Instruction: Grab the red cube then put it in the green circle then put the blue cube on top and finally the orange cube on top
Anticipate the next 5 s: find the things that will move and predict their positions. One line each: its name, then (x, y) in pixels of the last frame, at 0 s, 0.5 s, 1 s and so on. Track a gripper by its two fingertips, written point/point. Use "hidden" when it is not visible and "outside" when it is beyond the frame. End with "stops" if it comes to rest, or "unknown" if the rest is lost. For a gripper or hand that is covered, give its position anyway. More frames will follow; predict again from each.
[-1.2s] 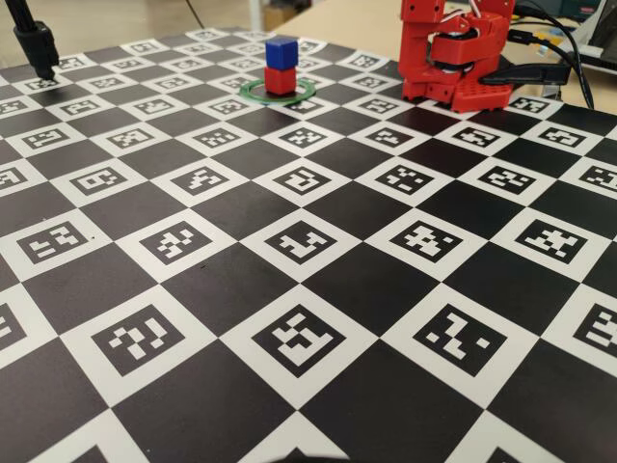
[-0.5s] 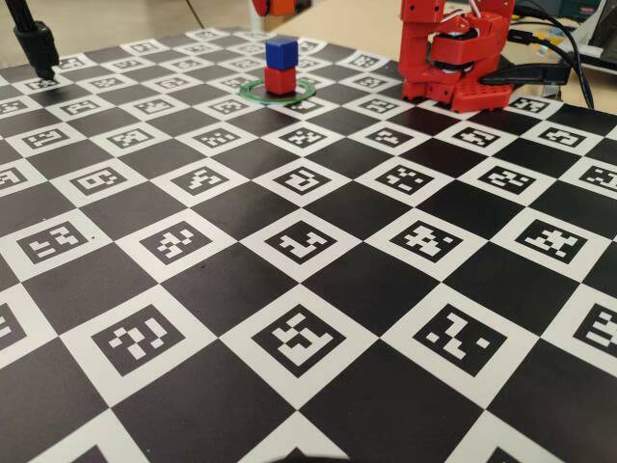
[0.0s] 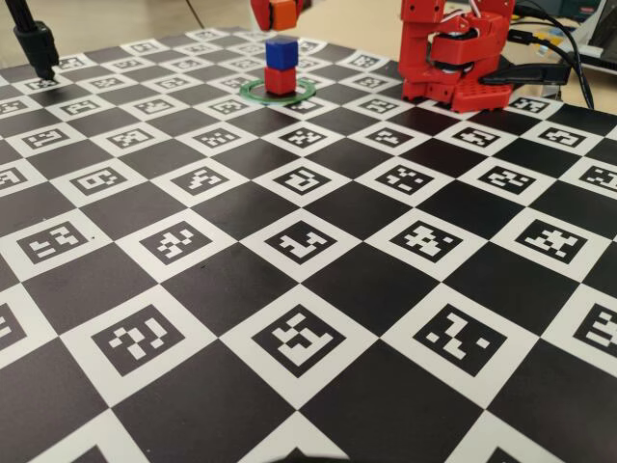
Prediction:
red robot gripper: (266, 29)/(292, 19) (268, 33)/(294, 24) (270, 38)/(296, 29) (267, 40)/(299, 31) (262, 40)/(303, 32) (256, 40)/(306, 33) outside outside outside outside (305, 51)/(309, 51)

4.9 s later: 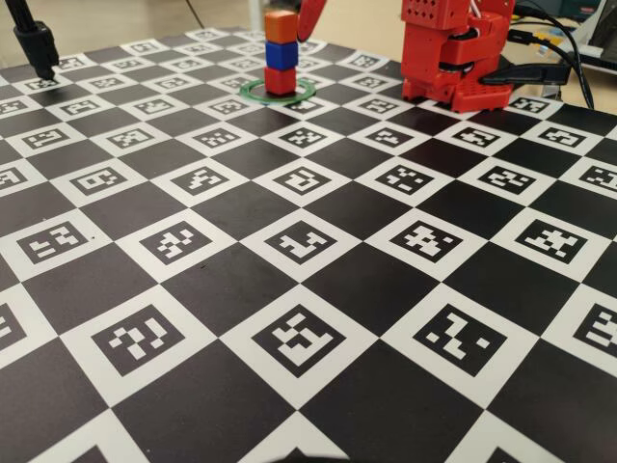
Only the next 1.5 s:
red robot gripper: (300, 41)/(304, 41) (334, 87)/(339, 86) (359, 114)/(365, 115) (364, 122)/(371, 123)

